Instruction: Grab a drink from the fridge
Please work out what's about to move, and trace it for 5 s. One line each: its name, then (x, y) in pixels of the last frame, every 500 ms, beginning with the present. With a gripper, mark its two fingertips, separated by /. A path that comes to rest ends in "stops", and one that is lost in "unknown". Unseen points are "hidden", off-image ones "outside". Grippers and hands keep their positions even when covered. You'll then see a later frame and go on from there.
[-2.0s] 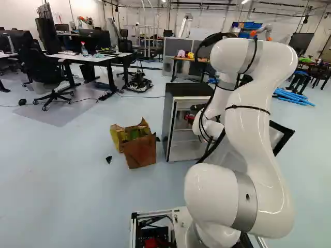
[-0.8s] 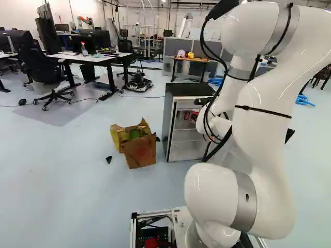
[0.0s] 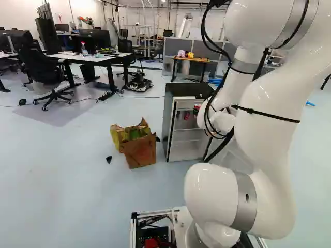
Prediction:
robot's right gripper: (194, 109)/(200, 109) (195, 105)/(201, 105) (196, 102)/(203, 102) (197, 98)/(203, 98) (197, 93)/(203, 92) (194, 88)/(201, 87) (191, 86)/(197, 86) (189, 85)/(195, 85) (188, 85)/(193, 85) (187, 85)/(194, 85) (184, 86)/(200, 86)

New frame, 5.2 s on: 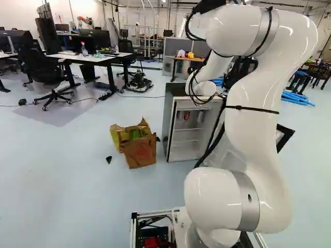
robot's right gripper: (184, 87)/(201, 87) (189, 88)/(207, 88) (197, 89)/(215, 90) (205, 91)/(224, 92) (214, 92)/(235, 95) (223, 93)/(245, 97) (231, 94)/(254, 98) (237, 98)/(261, 103) (242, 103)/(267, 109) (248, 105)/(272, 112) (252, 105)/(275, 116)

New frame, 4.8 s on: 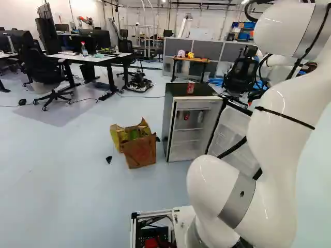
black mini fridge door with white lining: (244, 142) (244, 142) (244, 142) (244, 142) (244, 142) (244, 142) (244, 142) (241, 143) (236, 145) (230, 146) (225, 147)
robot's right gripper: (250, 105)/(274, 114) (255, 106)/(278, 116) (256, 104)/(279, 113) (255, 104)/(277, 113) (253, 106)/(273, 115) (251, 111)/(270, 120) (250, 113)/(270, 122) (250, 117)/(271, 127) (250, 120)/(272, 132) (247, 123)/(270, 135) (242, 125)/(265, 138)

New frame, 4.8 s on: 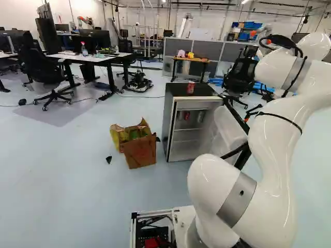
black mini fridge door with white lining: (227, 147) (222, 147) (216, 147) (212, 146) (208, 145) (205, 144) (202, 143) (199, 140) (197, 137) (196, 134) (196, 132)
robot's right gripper: (245, 124)/(267, 137) (239, 126)/(262, 139) (232, 126)/(255, 139) (228, 128)/(251, 139) (226, 130)/(250, 138) (223, 130)/(246, 134) (216, 126)/(238, 129) (210, 122)/(230, 124) (204, 118)/(223, 119) (198, 113)/(216, 113) (194, 108)/(212, 108)

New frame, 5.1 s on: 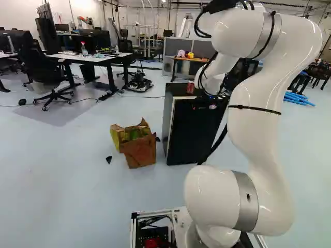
robot's right gripper: (194, 108)/(212, 108) (194, 109)/(212, 109) (193, 109)/(211, 109) (192, 107)/(210, 106) (192, 104)/(209, 103) (193, 107)/(211, 106) (190, 103)/(208, 102) (188, 93)/(206, 93) (188, 89)/(206, 90) stops

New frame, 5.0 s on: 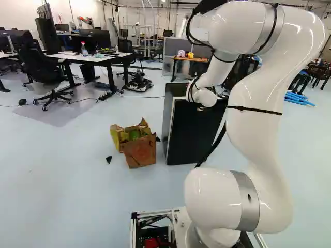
robot's right gripper: (188, 88)/(205, 90) (186, 89)/(203, 91) (185, 88)/(202, 90) (184, 87)/(201, 89) (184, 86)/(200, 88) (183, 85)/(199, 87) (185, 85)/(197, 86) (188, 84)/(194, 84) (189, 80)/(195, 80) stops

